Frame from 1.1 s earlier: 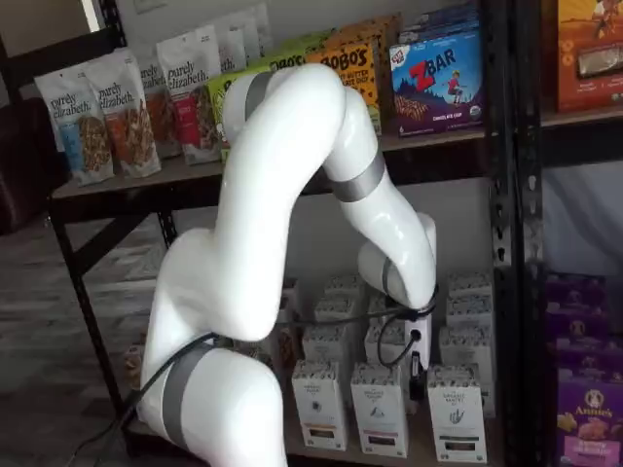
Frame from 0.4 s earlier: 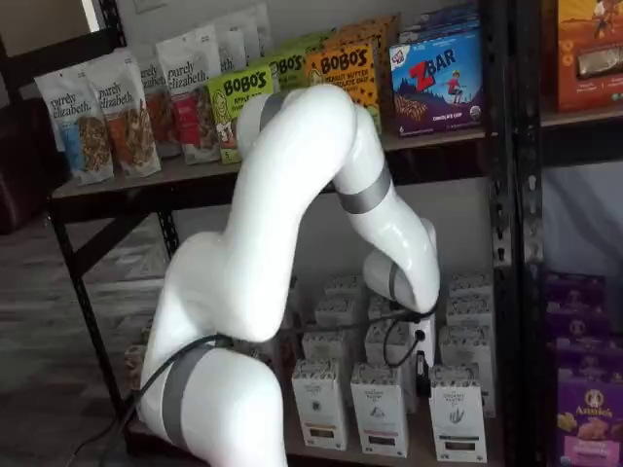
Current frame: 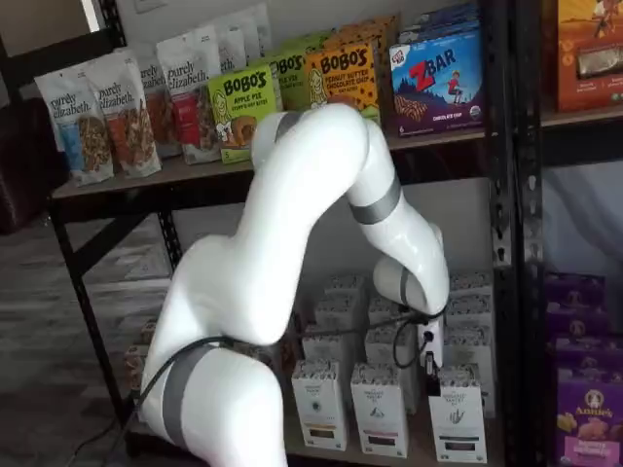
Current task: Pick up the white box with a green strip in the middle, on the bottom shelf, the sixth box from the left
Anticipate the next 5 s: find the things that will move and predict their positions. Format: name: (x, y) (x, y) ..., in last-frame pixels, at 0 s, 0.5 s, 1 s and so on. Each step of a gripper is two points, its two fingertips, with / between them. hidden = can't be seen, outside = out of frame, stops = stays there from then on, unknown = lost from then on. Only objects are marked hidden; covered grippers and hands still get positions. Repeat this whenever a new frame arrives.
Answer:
white box with green strip: (457, 413) (457, 413) (457, 413) (457, 413) (457, 413) (456, 414) (454, 415) (446, 422) (428, 428) (399, 420) (377, 413)
gripper: (434, 389)/(435, 354) (442, 393)/(443, 358) (447, 400)/(447, 366) (449, 401)/(449, 368) (448, 400)/(448, 373) (449, 400)/(448, 373) (448, 396)/(448, 375) (441, 403)/(441, 382) (421, 410)/(422, 387) (390, 404)/(393, 380) unknown

